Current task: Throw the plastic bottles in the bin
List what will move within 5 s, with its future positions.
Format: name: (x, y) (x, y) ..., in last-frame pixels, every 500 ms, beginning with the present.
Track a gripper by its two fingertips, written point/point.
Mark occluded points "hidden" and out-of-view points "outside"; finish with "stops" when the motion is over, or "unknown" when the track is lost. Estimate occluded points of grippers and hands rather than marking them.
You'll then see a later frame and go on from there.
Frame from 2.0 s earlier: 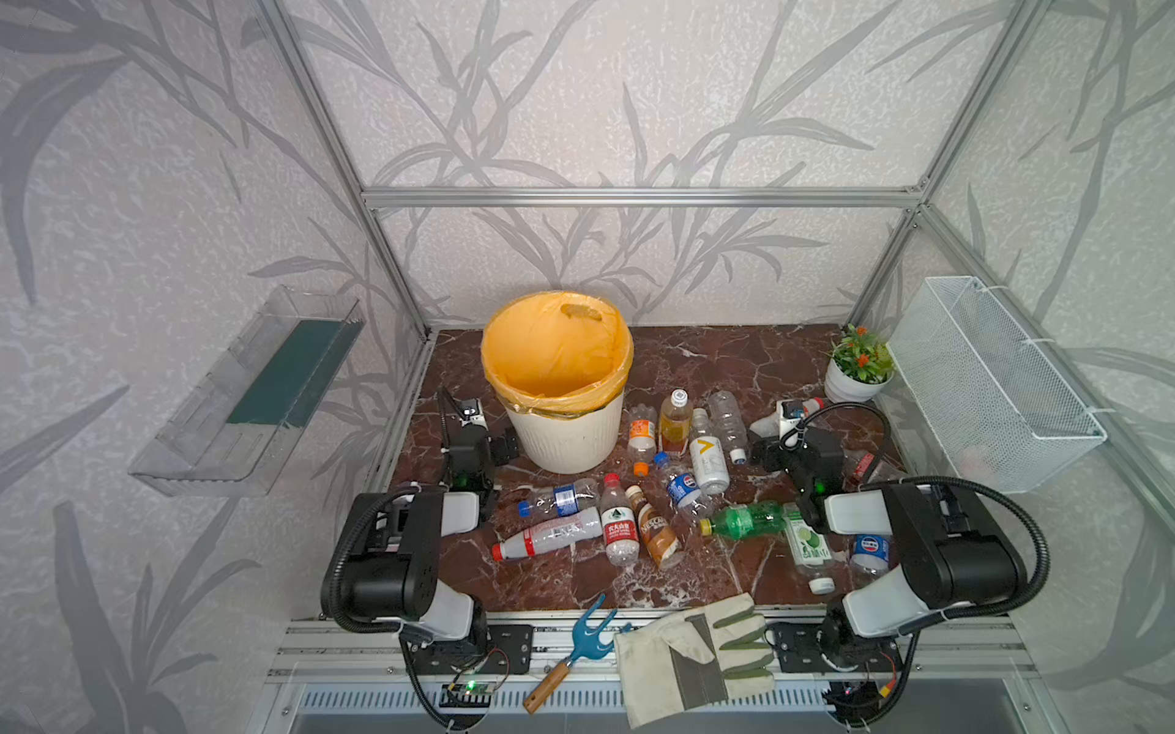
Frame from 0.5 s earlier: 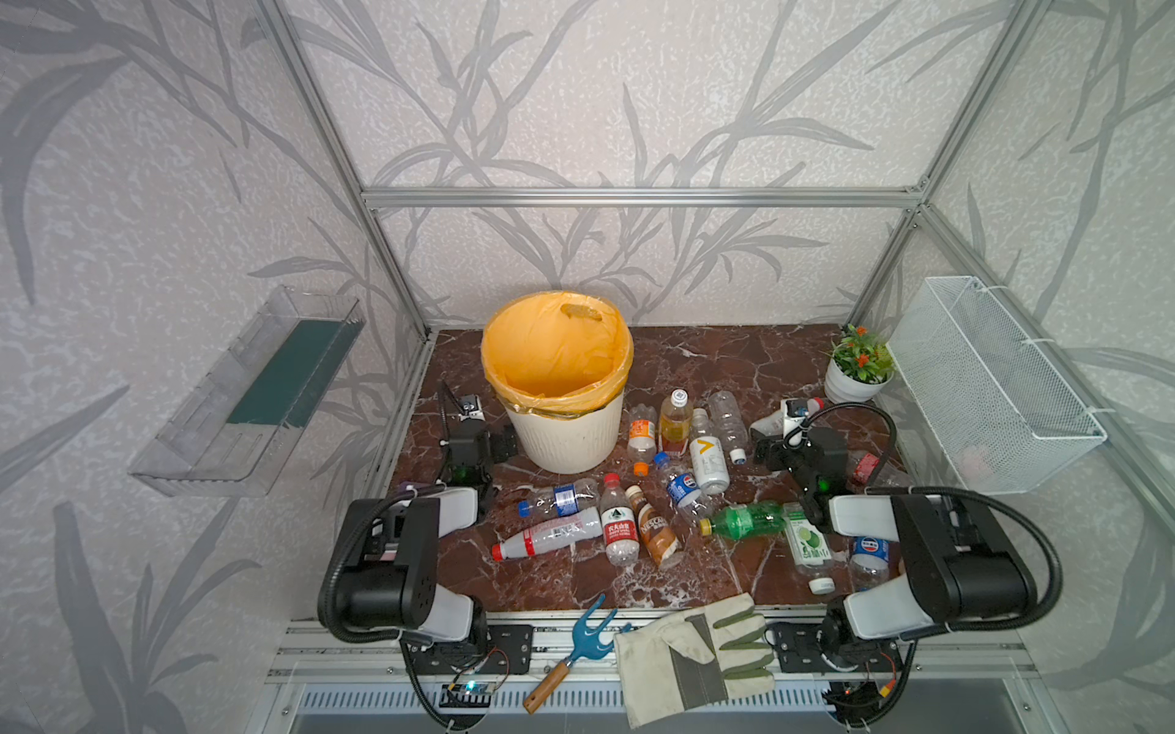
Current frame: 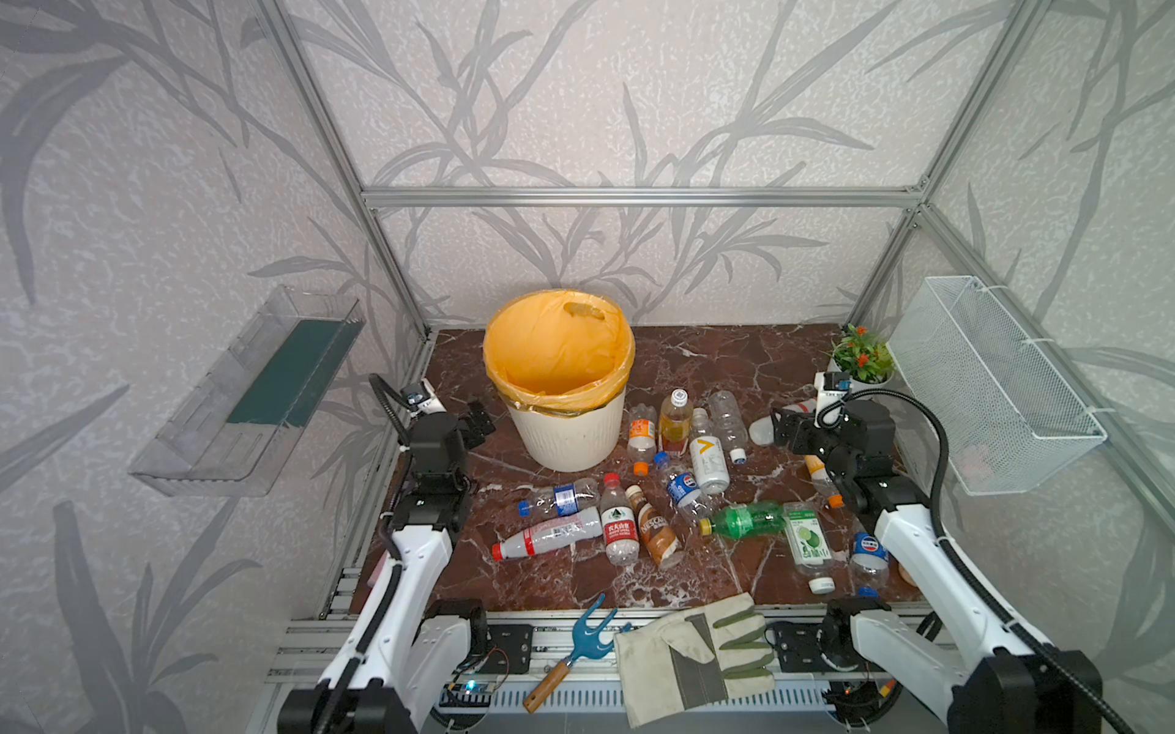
yellow tea bottle: (674, 422) (674, 422) (674, 422) (670, 421) (688, 401) (732, 356) (717, 316) (605, 320) (539, 385) (547, 391) (547, 391)
robot's left gripper: (423, 420)/(471, 397) (417, 443)/(464, 416) (417, 457)/(463, 427) (413, 461)/(460, 431) (412, 461)/(459, 430) (416, 460)/(463, 430) (415, 456)/(462, 426) (395, 437)/(448, 407) (410, 424)/(463, 398) (408, 428)/(463, 404) (424, 390)/(485, 381)
robot's right gripper: (772, 411)/(811, 412) (689, 439)/(726, 423) (655, 426)/(690, 413) (657, 425)/(694, 415) (668, 413)/(686, 409) (728, 355)/(750, 356) (743, 320)/(763, 324) (609, 313)/(646, 306) (729, 312)/(774, 311) (711, 404)/(749, 399) (711, 419)/(746, 413)

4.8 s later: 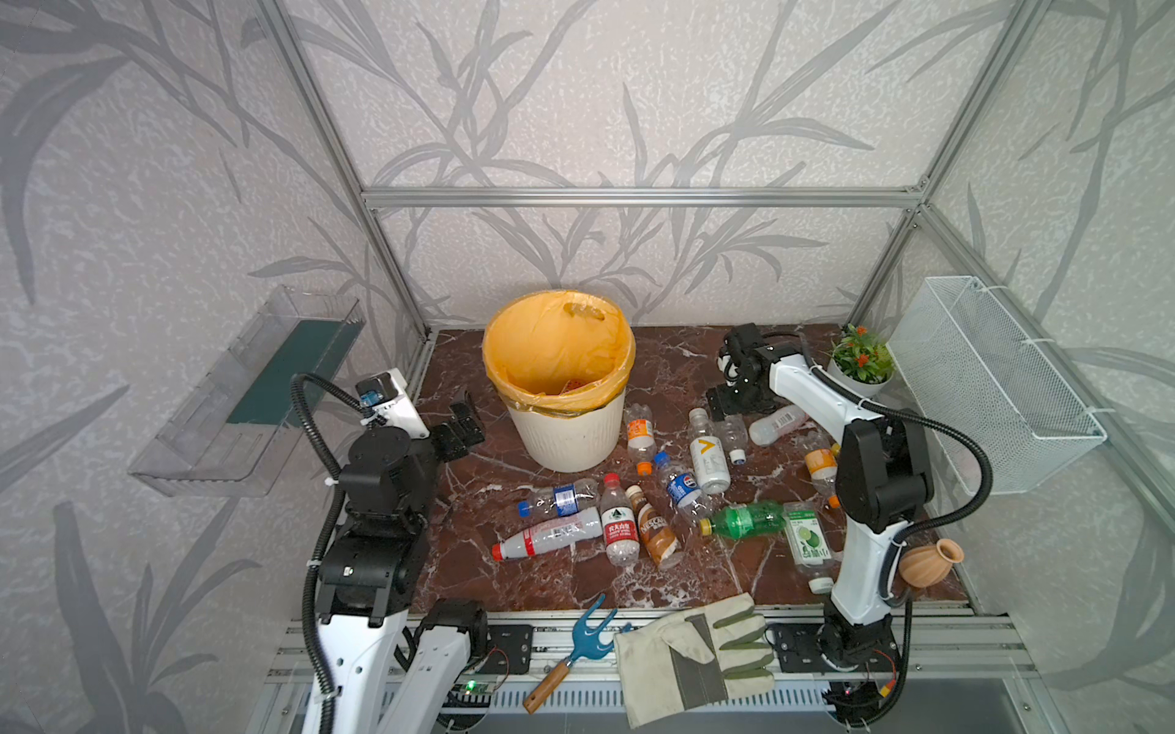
clear unlabelled bottle: (729, 426) (731, 428) (734, 420) (710, 388) (644, 321) (588, 321) (564, 382) hidden hidden hidden hidden
robot's left gripper: (410, 407)/(469, 389) (478, 379)/(536, 386) (495, 386)/(556, 397) (458, 399)/(523, 401) (424, 425)/(484, 409) (438, 432)/(495, 417) (474, 417)/(534, 419) (550, 478)/(608, 492) (536, 523)/(590, 539) (581, 520)/(632, 533) (592, 528)/(630, 526)
robot's right gripper: (712, 415)/(748, 408) (714, 423)/(747, 418) (716, 421)/(738, 420) (724, 377)/(745, 378) (692, 318)/(710, 321) (588, 297)/(624, 297) (706, 305)/(743, 305) (762, 381)/(799, 391) (765, 396)/(804, 402) stops

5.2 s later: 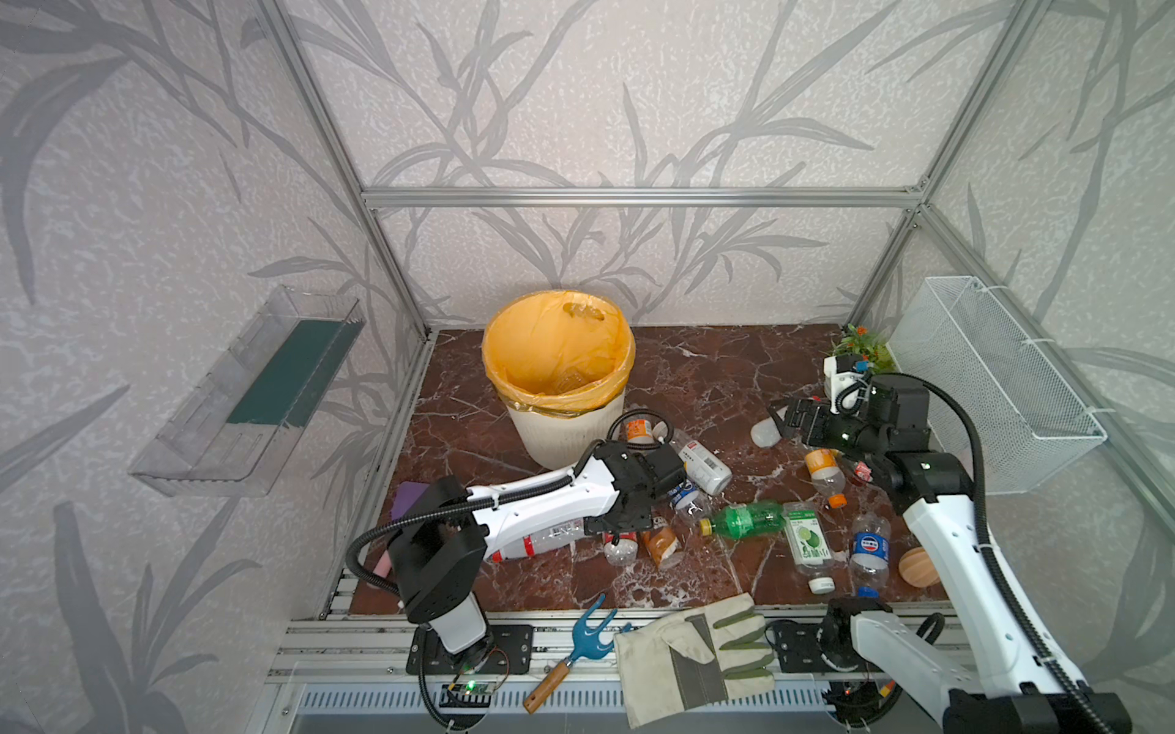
red-label water bottle: (619, 521) (619, 522) (620, 517) (628, 480) (636, 443) (626, 381) (553, 299) hidden hidden hidden hidden
brown coffee bottle: (655, 528) (655, 528) (655, 528) (655, 528) (655, 528) (655, 528) (655, 528) (655, 528) (655, 528) (654, 528) (651, 501)
robot's left gripper: (596, 523)/(633, 520) (602, 531)/(637, 527) (599, 536)/(635, 533) (603, 531)/(628, 530) (614, 493)/(641, 493) (621, 413)/(650, 421) (540, 331)/(599, 331) (536, 358)/(600, 369) (496, 387)/(561, 396) (450, 396)/(518, 401) (436, 401)/(505, 400)
robot's right gripper: (769, 404)/(809, 411) (770, 404)/(810, 410) (771, 405)/(811, 411) (773, 407)/(813, 413) (772, 408)/(812, 413) (772, 411)/(812, 417) (774, 404)/(815, 409) (708, 450)/(750, 436) (647, 528)/(683, 507) (638, 555)/(668, 536) (636, 529)/(656, 518)

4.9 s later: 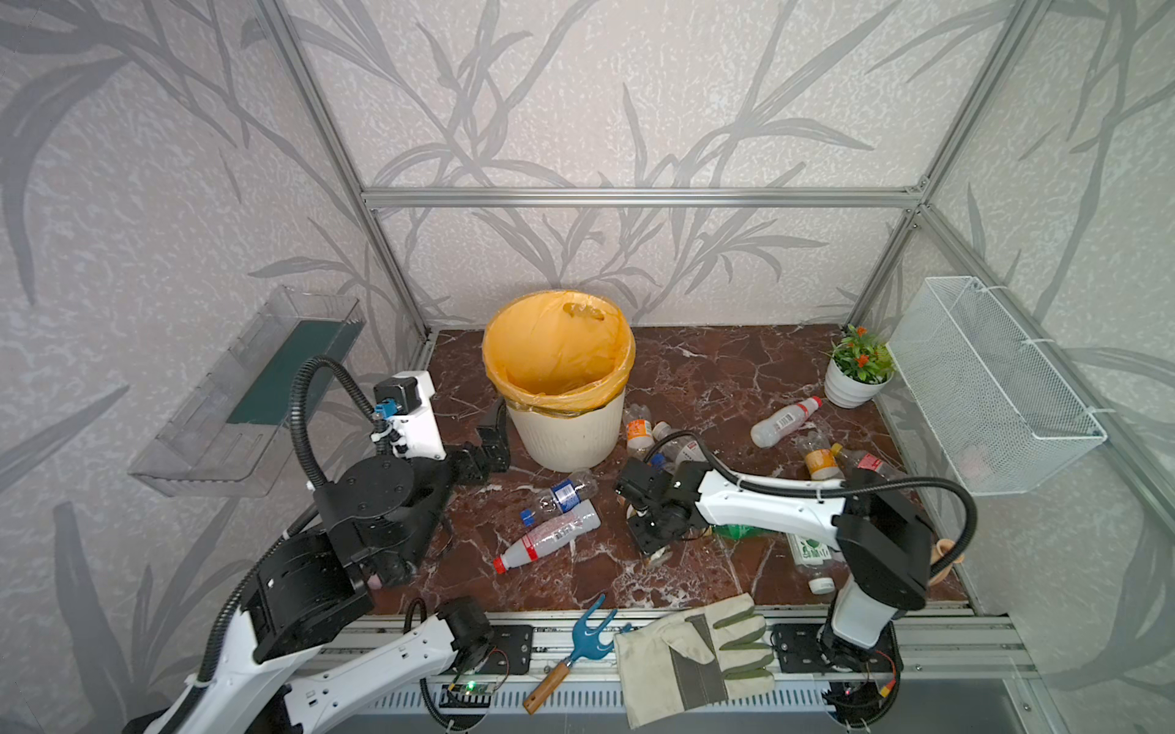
brown coffee bottle: (648, 525) (662, 407) (625, 357) (558, 389) (558, 389) (558, 389) (558, 389) (560, 386) (560, 385) hidden hidden
white bottle with red cap: (547, 538) (547, 538) (547, 538) (547, 538) (547, 538) (547, 538) (547, 538) (551, 545) (563, 559) (570, 507) (576, 438)
robot's left gripper: (439, 399)/(508, 400) (436, 403)/(507, 400) (437, 409)/(506, 402) (474, 404)/(539, 404) (499, 408)/(561, 412) (520, 515)/(569, 525) (524, 529)/(572, 536) (533, 534)/(577, 545) (555, 543)/(589, 551) (593, 527)/(608, 533) (609, 465)/(627, 472)
robot's right gripper: (635, 545)/(655, 533) (675, 459)/(697, 447) (554, 317)/(594, 301) (653, 339)/(698, 316) (727, 446)/(776, 427) (765, 461)/(814, 465) stops

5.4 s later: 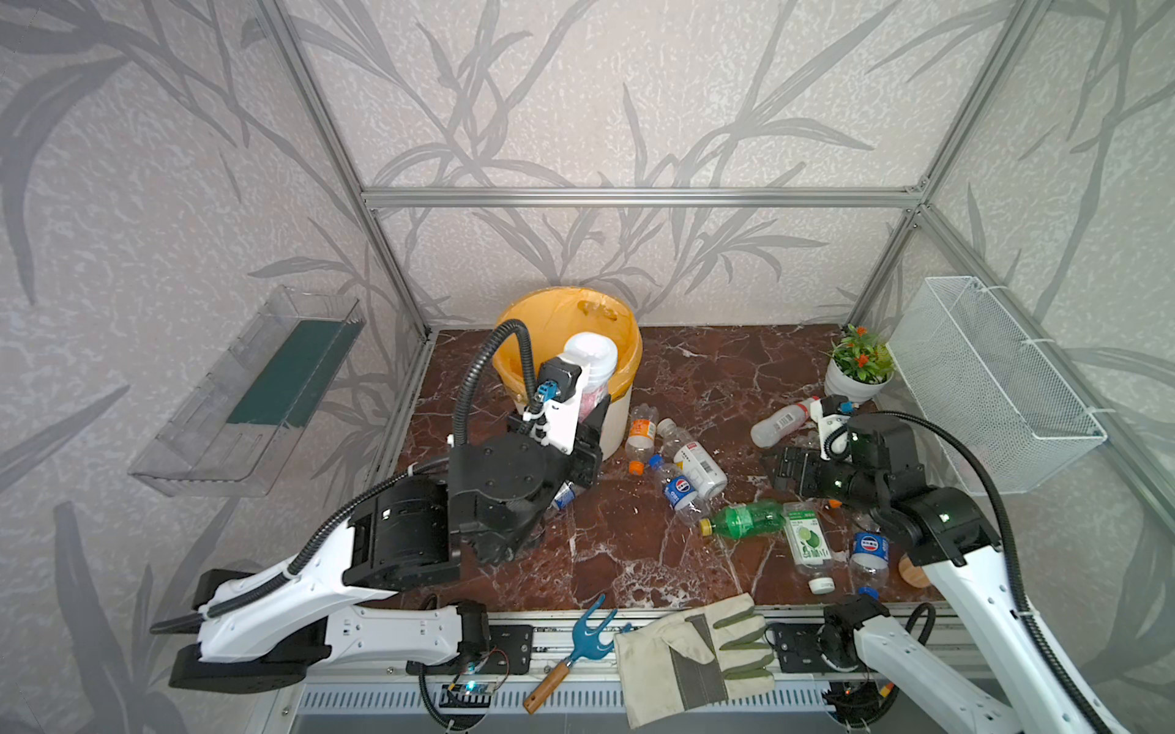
green bottle with yellow cap: (747, 521) (747, 521) (747, 521) (747, 521) (747, 521) (748, 526) (750, 533) (752, 539) (754, 517) (746, 411) (608, 318)
robot's left gripper: (581, 384)/(609, 396) (535, 284)/(597, 289) (530, 329)/(595, 343) (570, 382)/(629, 409) (544, 392)/(603, 418) (534, 396)/(594, 423) (528, 397)/(588, 424) (518, 396)/(579, 421) (514, 396)/(576, 420) (473, 397)/(539, 402) (469, 414)/(532, 410)
robot's right gripper: (760, 456)/(806, 460) (756, 451)/(801, 454) (758, 477)/(805, 481) (747, 513)/(789, 541) (743, 503)/(778, 546) (741, 509)/(776, 552) (742, 516)/(774, 557) (741, 523)/(765, 553) (743, 506)/(762, 530) (746, 393)/(763, 410) (585, 263)/(614, 271)

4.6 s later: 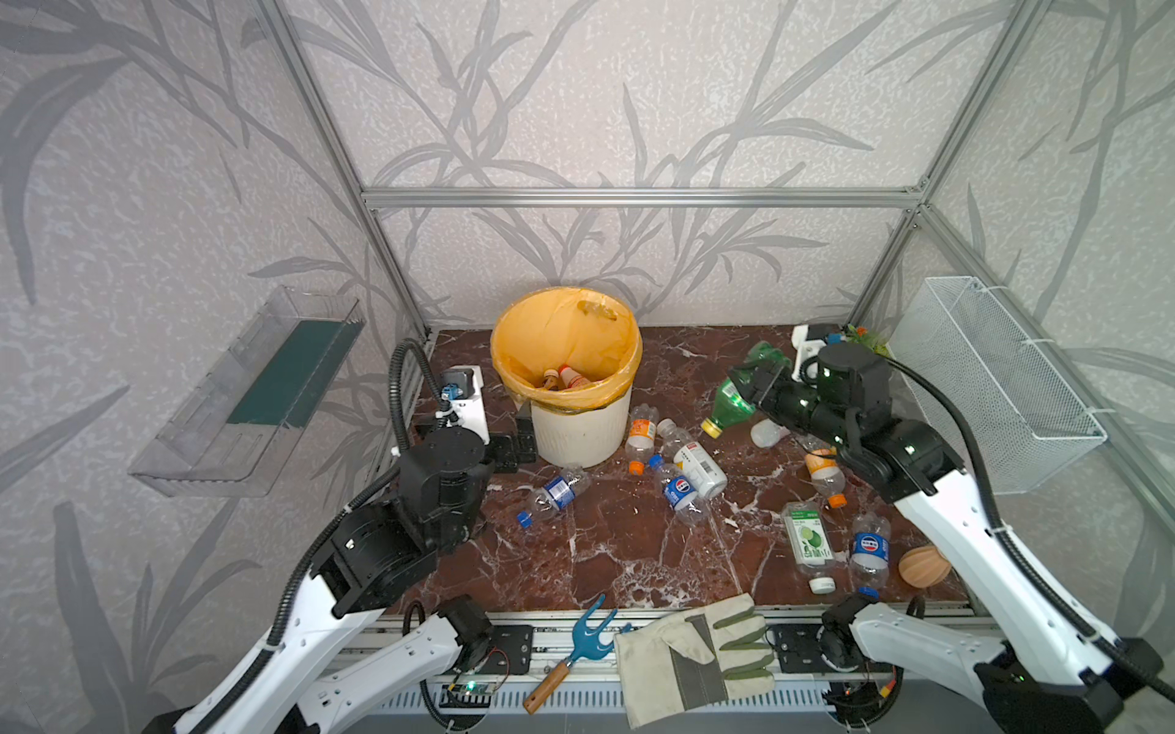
green bottle with yellow cap: (744, 387) (575, 301) (556, 371) (554, 371) (559, 361) (564, 354) stops
blue-label bottle with blue cap: (554, 495) (554, 495) (554, 495) (554, 495) (559, 494) (563, 494) (567, 491) (568, 491) (572, 490) (577, 442) (581, 361)
robot's left gripper: (464, 402)/(530, 402) (470, 418)/(532, 414) (484, 453)/(542, 452) (508, 494)/(558, 498) (536, 497)/(574, 501) (544, 501)/(580, 504) (548, 500)/(584, 501) (553, 498)/(578, 499) (555, 498)/(582, 500) (577, 461)/(611, 470) (509, 313)/(546, 313)
robot's right gripper: (728, 369)/(745, 382) (564, 264)/(603, 270) (617, 288)/(661, 283) (727, 351)/(768, 342) (753, 383)/(793, 379) (751, 386)/(790, 385) (759, 393)/(799, 392) (761, 400)/(801, 399) (761, 406)/(801, 405) stops

